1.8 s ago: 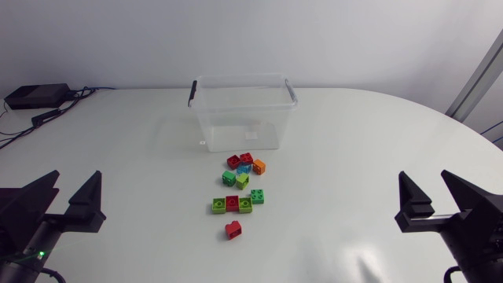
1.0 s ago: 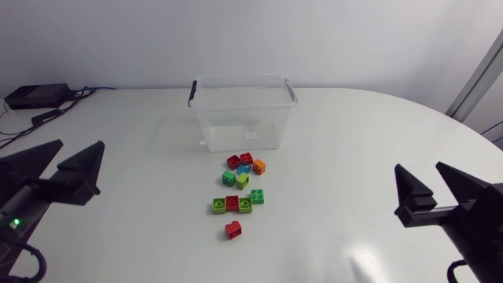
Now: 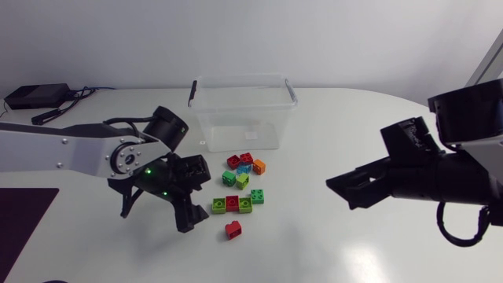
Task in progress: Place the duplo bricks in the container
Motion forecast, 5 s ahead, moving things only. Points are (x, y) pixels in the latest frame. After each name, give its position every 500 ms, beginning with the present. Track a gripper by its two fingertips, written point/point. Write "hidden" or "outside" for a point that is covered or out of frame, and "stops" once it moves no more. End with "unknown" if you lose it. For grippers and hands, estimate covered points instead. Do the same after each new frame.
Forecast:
lime green duplo brick: (219, 206) (212, 196) (205, 187) (181, 126) (174, 83) (181, 80) (200, 90) (219, 110) (222, 128) stops
red duplo brick: (233, 230) (233, 230) (233, 230) hidden (233, 230) (233, 230) hidden hidden (267, 101) (267, 82) (265, 104)
robot's left gripper: (200, 195)/(206, 225) (216, 202)/(217, 226) (212, 213)/(212, 223) (182, 120)/(185, 129) (174, 91)/(179, 98) (183, 86)/(188, 92) (204, 87)/(209, 93) (207, 89)/(221, 103) (204, 110)/(217, 136) (222, 163)/(229, 193) (227, 181)/(231, 210)
robot's right gripper: (324, 185)/(356, 173) (291, 216)/(317, 193) (264, 237)/(287, 211) (229, 241)/(253, 216) (224, 246)/(247, 223) (226, 240)/(244, 225) (231, 230)/(240, 223) (250, 168)/(261, 164) (265, 102)/(276, 101) (263, 81)/(273, 81) (258, 94)/(280, 93)

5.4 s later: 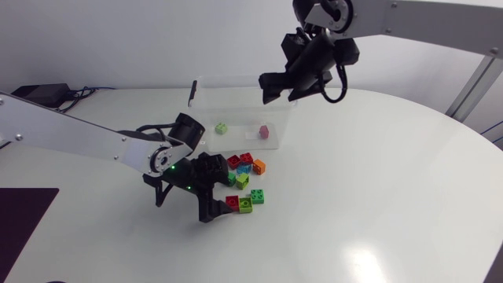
red duplo brick: (232, 204) (232, 204) (221, 164) (212, 113) (217, 90) (224, 92) (230, 113) (236, 134) stops
green duplo brick: (257, 196) (257, 196) (257, 196) (257, 196) (259, 197) (261, 187) (264, 137) (266, 86) (261, 102) (255, 118) (250, 130)
robot's left gripper: (229, 189)/(231, 219) (233, 205)/(233, 218) (221, 170)/(223, 181) (213, 104)/(218, 113) (217, 90)/(223, 97) (220, 88)/(233, 101) (198, 55)/(221, 75) (199, 124)/(216, 149) (219, 156)/(233, 183) (221, 166)/(234, 192) (224, 172)/(236, 192)
robot's right gripper: (263, 103)/(291, 101) (262, 169)/(286, 156) (254, 192)/(279, 180) (244, 194)/(269, 183) (250, 199)/(269, 190) (257, 199)/(266, 195) (263, 149)/(273, 146) (260, 87)/(271, 86) (258, 94)/(270, 93) (256, 93)/(283, 91) (252, 145)/(281, 137)

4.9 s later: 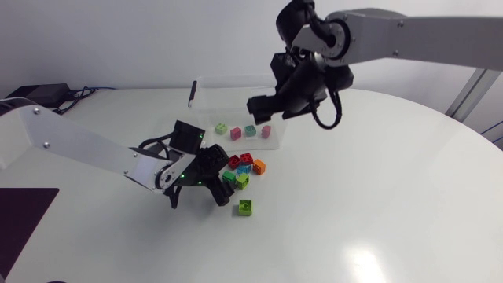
green duplo brick: (229, 178) (224, 169) (213, 134) (213, 106) (223, 88) (213, 141) (213, 145) hidden hidden hidden hidden
orange duplo brick: (259, 167) (259, 167) hidden hidden hidden (266, 123) hidden hidden (252, 142) stops
robot's left gripper: (223, 170)/(236, 193) (228, 171)/(234, 180) (213, 128)/(220, 137) (214, 90)/(222, 99) (221, 82)/(228, 89) (215, 87)/(234, 103) (202, 91)/(226, 112) (221, 126)/(241, 151) (236, 163)/(251, 188) (239, 168)/(251, 189) (240, 179)/(248, 194)
robot's right gripper: (255, 125)/(285, 120) (249, 173)/(274, 161) (254, 174)/(274, 165) (259, 173)/(268, 169) (265, 171)/(271, 168) (270, 131)/(277, 127) (269, 96)/(276, 94) (262, 95)/(273, 92) (266, 96)/(294, 89) (267, 149)/(295, 138) (269, 157)/(297, 146)

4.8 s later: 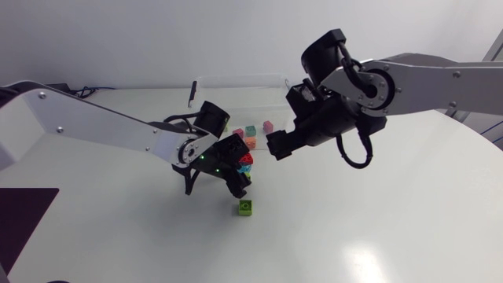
lime green duplo brick: (244, 179) (246, 179) (233, 152) (211, 116) (210, 95) (212, 78) (215, 111) (216, 133) (217, 134) hidden hidden
lime green duplo brick: (245, 208) (245, 208) (245, 208) (245, 208) hidden hidden (245, 189) (256, 145) hidden hidden (265, 136)
robot's left gripper: (240, 172)/(250, 189) (242, 182)/(247, 191) (230, 155)/(235, 162) (207, 119)/(213, 125) (201, 94)/(208, 99) (209, 82)/(216, 86) (206, 81)/(225, 93) (199, 88)/(223, 106) (210, 132)/(229, 154) (218, 155)/(235, 177) (224, 156)/(240, 178)
robot's right gripper: (270, 153)/(299, 142) (258, 176)/(285, 162) (254, 208)/(273, 189) (247, 221)/(261, 196) (247, 223)/(258, 197) (245, 222)/(253, 201) (248, 214)/(251, 204) (263, 156)/(269, 148) (260, 106)/(268, 101) (263, 89)/(272, 87) (265, 97)/(283, 93)

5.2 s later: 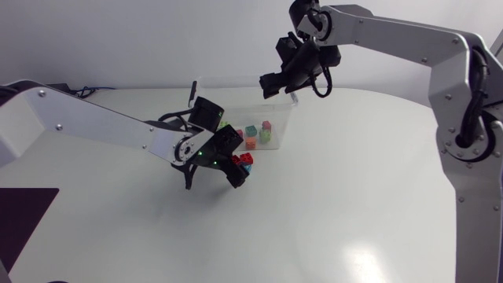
red duplo brick: (233, 162) hidden hidden hidden (214, 160) (229, 136) (229, 86) (229, 80) (229, 75) hidden hidden
robot's left gripper: (230, 158)/(247, 179) (229, 163)/(247, 182) (229, 165)/(246, 182) (211, 179)/(226, 197) (211, 168)/(226, 190) (228, 143)/(243, 168) (229, 93)/(247, 114) (234, 86)/(251, 106) (233, 84)/(249, 105) (227, 69)/(246, 91) (224, 113)/(240, 137)
robot's right gripper: (265, 97)/(288, 92) (288, 95)/(317, 89) (306, 122)/(334, 118) (308, 131)/(336, 126) (301, 135)/(328, 130) (281, 108)/(307, 108) (258, 84)/(285, 86) (233, 78)/(258, 81) (231, 80)/(256, 83) (238, 85)/(263, 87) (258, 50)/(287, 54)

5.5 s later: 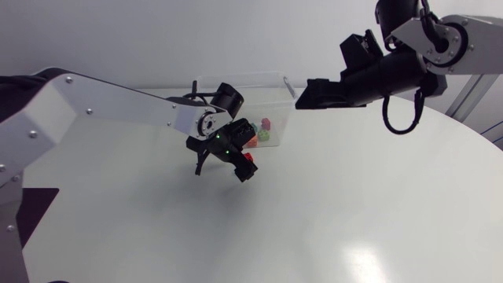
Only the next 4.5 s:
translucent blue duplo brick: hidden (242, 171) (242, 171) (240, 176) hidden (233, 133) hidden hidden hidden hidden
robot's left gripper: (234, 157)/(251, 178) (236, 159)/(253, 176) (236, 169)/(250, 182) (236, 177)/(243, 183) (225, 80)/(234, 84) (221, 88)/(242, 99) (222, 96)/(248, 112) (231, 150)/(245, 174) (242, 158)/(252, 181) (240, 164)/(249, 185)
robot's right gripper: (294, 108)/(323, 107) (299, 124)/(328, 122) (301, 127)/(329, 126) (304, 128)/(332, 126) (304, 129)/(332, 127) (305, 133)/(333, 131) (303, 133)/(332, 131) (301, 139)/(330, 135) (300, 141)/(329, 137) (301, 143)/(329, 139)

